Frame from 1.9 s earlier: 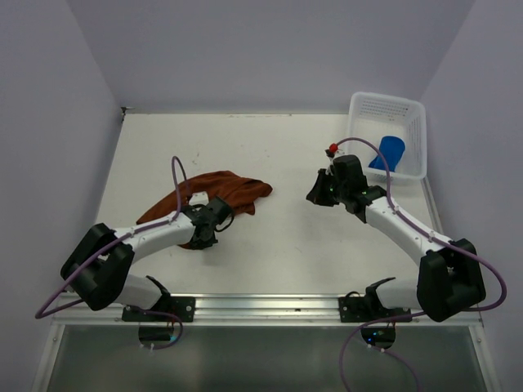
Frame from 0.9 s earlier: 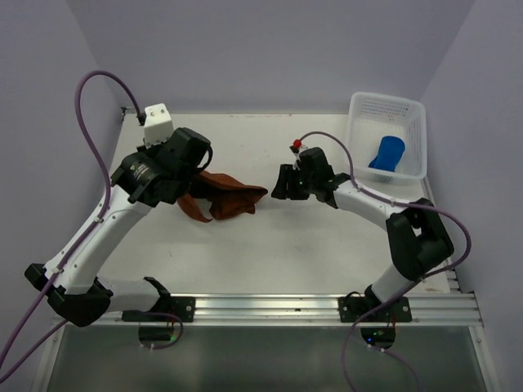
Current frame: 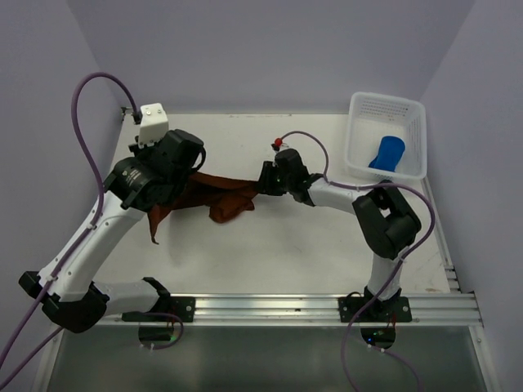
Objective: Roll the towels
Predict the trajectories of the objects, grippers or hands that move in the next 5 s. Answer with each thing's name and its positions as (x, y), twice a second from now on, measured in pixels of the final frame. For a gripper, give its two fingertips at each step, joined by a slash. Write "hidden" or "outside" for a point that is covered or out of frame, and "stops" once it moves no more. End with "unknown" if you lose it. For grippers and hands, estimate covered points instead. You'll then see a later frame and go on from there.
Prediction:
rust-brown towel: (199, 194) (198, 189) (202, 198) (206, 208) (224, 222) (230, 227) (230, 225) (230, 225) (230, 225) (231, 224) (233, 221)
robot's left gripper: (146, 158)/(146, 158) (131, 147)/(131, 147) (108, 144)/(108, 144) (125, 149)/(125, 149) (166, 155)/(166, 155) (166, 173)/(166, 173) (163, 171)/(163, 171) stops
robot's right gripper: (255, 188)/(261, 189) (243, 159)/(243, 159) (255, 161)/(255, 161) (268, 175)/(270, 175) (278, 175)/(284, 174) (245, 238)/(252, 232) (239, 232)/(245, 228) (243, 235)/(250, 230) (249, 235)/(249, 235) (255, 228)/(255, 228) (295, 211)/(295, 211)

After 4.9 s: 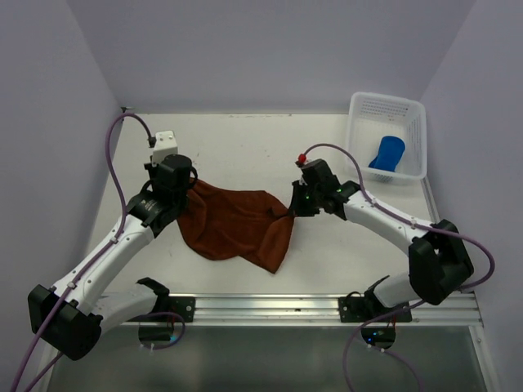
rust-brown towel: (231, 221) (243, 220) (243, 220) (243, 220) (243, 220) (243, 220) (247, 206) (254, 197) (255, 194) (245, 184) (237, 195)
robot's left gripper: (161, 171)/(161, 171) (161, 171)/(161, 171) (163, 171)/(163, 171) (163, 171)/(163, 171) (164, 171)/(164, 171) (165, 172)/(165, 172) (161, 170)/(161, 170) (170, 165)/(170, 165) (156, 163)/(156, 163) (126, 160)/(126, 160) (98, 161)/(98, 161)
robot's right gripper: (289, 213)/(289, 213) (306, 216)/(317, 217) (310, 211)/(320, 211) (306, 203)/(315, 202) (307, 203)/(312, 202) (312, 203)/(312, 203) (318, 157)/(318, 157) (335, 146)/(335, 146) (352, 143)/(352, 143) (357, 138)/(357, 138) (360, 161)/(360, 161)

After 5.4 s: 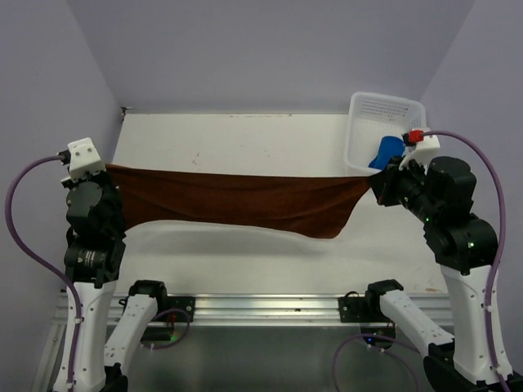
rust-brown towel: (231, 201) (240, 215) (242, 208) (244, 201) (245, 195) (245, 199) (244, 202) (244, 206) stops
robot's left gripper: (87, 166)/(87, 166) (113, 169)/(113, 169) (145, 157)/(145, 157) (152, 151)/(152, 151) (152, 158)/(152, 158) (149, 161)/(149, 161) (144, 174)/(144, 174) (141, 184)/(141, 184) (140, 192)/(140, 192) (140, 196)/(140, 196) (140, 196)/(140, 196)
robot's right gripper: (369, 176)/(369, 176) (364, 175)/(364, 175) (344, 161)/(344, 161) (343, 147)/(343, 147) (339, 160)/(339, 160) (342, 163)/(342, 163) (346, 177)/(346, 177) (348, 192)/(348, 192) (348, 198)/(348, 198) (346, 209)/(346, 209) (342, 217)/(342, 217)

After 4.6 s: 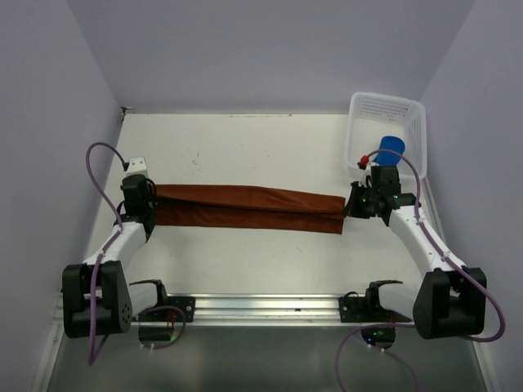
robot's left gripper: (140, 196)/(140, 196) (141, 197)/(141, 197) (143, 196)/(143, 196) (140, 197)/(144, 196) (133, 198)/(146, 196) (132, 198)/(144, 194) (135, 203)/(146, 199) (137, 205)/(147, 201) (136, 204)/(147, 200) (134, 206)/(149, 201) (134, 189)/(158, 181)
robot's right gripper: (344, 212)/(344, 212) (341, 218)/(342, 218) (339, 221)/(349, 222) (336, 216)/(347, 217) (336, 212)/(348, 214) (337, 208)/(349, 212) (337, 213)/(345, 216) (342, 213)/(342, 213) (346, 201)/(346, 201) (346, 204)/(346, 204) (350, 201)/(350, 201)

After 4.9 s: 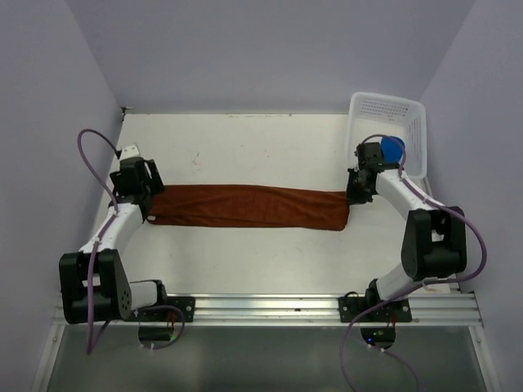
rust-brown towel: (247, 207) (266, 205) (262, 203) (249, 203) (237, 206) (233, 207) (227, 207) stops
robot's left gripper: (132, 191)/(155, 183) (157, 176)/(185, 173) (166, 176)/(194, 176) (162, 174)/(191, 173) (154, 173)/(185, 171) (155, 173)/(185, 171) (156, 173)/(186, 171) (158, 175)/(188, 173) (170, 172)/(198, 172) (163, 178)/(187, 174) (179, 192)/(194, 190)
robot's right gripper: (349, 203)/(349, 203) (366, 186)/(366, 186) (342, 158)/(342, 158) (259, 169)/(259, 169) (204, 198)/(204, 198) (199, 195)/(199, 195) (187, 192)/(187, 193) (195, 199)/(207, 201) (254, 185)/(262, 185) (271, 201)/(271, 201) (273, 213)/(273, 213)

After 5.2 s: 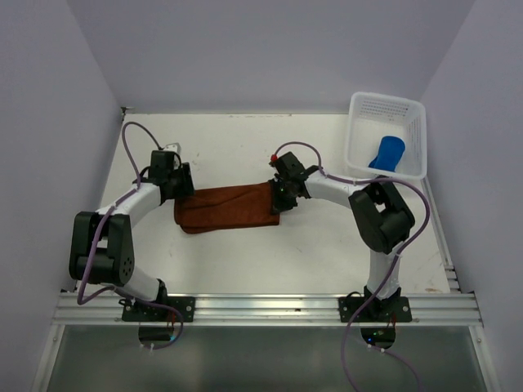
robot's left gripper: (180, 193)/(194, 190) (179, 195)/(189, 193) (182, 196)/(186, 196) (182, 196)/(182, 196) (174, 194)/(175, 194) (178, 195)/(185, 194) (184, 200)/(184, 200) (174, 190)/(174, 190) (181, 194)/(187, 192) (181, 200)/(187, 198) (181, 199)/(181, 199)

